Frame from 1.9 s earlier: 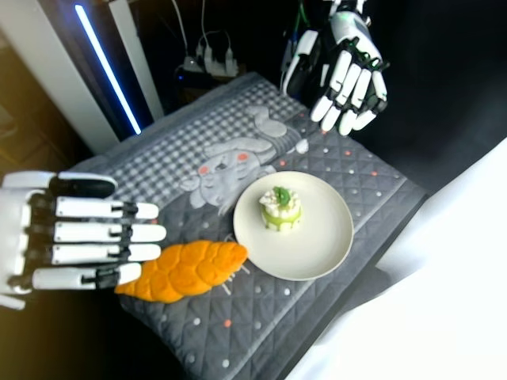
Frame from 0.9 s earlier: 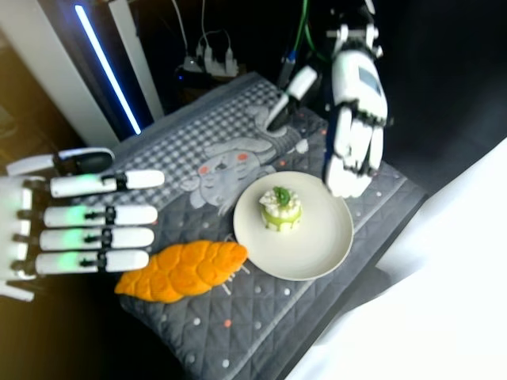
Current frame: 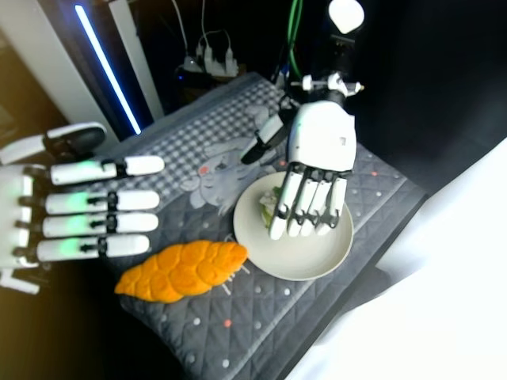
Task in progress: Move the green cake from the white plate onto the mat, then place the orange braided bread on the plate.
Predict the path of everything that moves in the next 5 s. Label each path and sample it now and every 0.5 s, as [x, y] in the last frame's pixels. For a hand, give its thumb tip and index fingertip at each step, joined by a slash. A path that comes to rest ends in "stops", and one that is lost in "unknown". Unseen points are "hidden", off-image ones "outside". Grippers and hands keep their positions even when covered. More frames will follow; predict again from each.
green cake with white cream: [280, 209] [280, 209] [286, 202] [290, 185] [279, 138] [271, 125] [269, 131] [269, 135] stops
left robot hand: [104, 134]/[163, 164] [104, 131]/[163, 157] [103, 129]/[163, 157] [103, 128]/[164, 157] [106, 129]/[166, 157] [106, 128]/[167, 157] [105, 122]/[167, 154] [112, 131]/[169, 158] [120, 157]/[170, 173] [136, 153]/[196, 167] [148, 170]/[214, 196]
right robot hand: [244, 161]/[274, 237] [254, 173]/[278, 239] [267, 178]/[290, 223] [277, 171]/[299, 197] [269, 121]/[283, 151] [261, 111]/[273, 142] [258, 120]/[270, 148] [243, 105]/[273, 164] [242, 93]/[270, 148] [256, 69]/[297, 93] [264, 57]/[315, 67]

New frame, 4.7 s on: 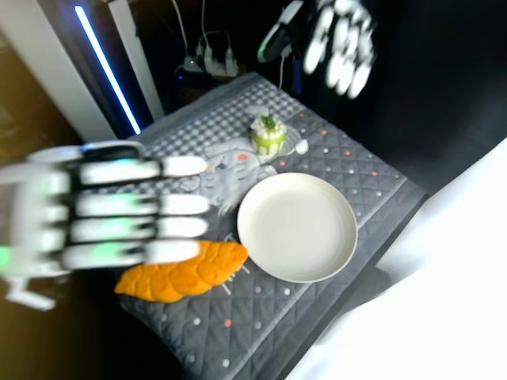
orange braided bread: [182, 272] [182, 272] [182, 272] [175, 264] [167, 257] [158, 239] [154, 188] [197, 195] [241, 202] [272, 204] [291, 202]
left robot hand: [143, 151]/[206, 165] [151, 183]/[219, 217] [160, 215]/[231, 270] [157, 222]/[223, 264] [153, 230]/[214, 258] [151, 220]/[205, 236] [159, 159]/[203, 170] [204, 164]/[245, 185] [248, 168]/[287, 199] [279, 172]/[319, 205] [299, 169]/[345, 194]
right robot hand: [261, 60]/[308, 71] [265, 55]/[319, 65] [269, 50]/[330, 58] [269, 50]/[330, 59] [269, 49]/[330, 60] [269, 48]/[331, 59] [268, 46]/[332, 54] [264, 55]/[325, 57] [260, 63]/[317, 60] [257, 68]/[311, 63] [254, 68]/[305, 66]

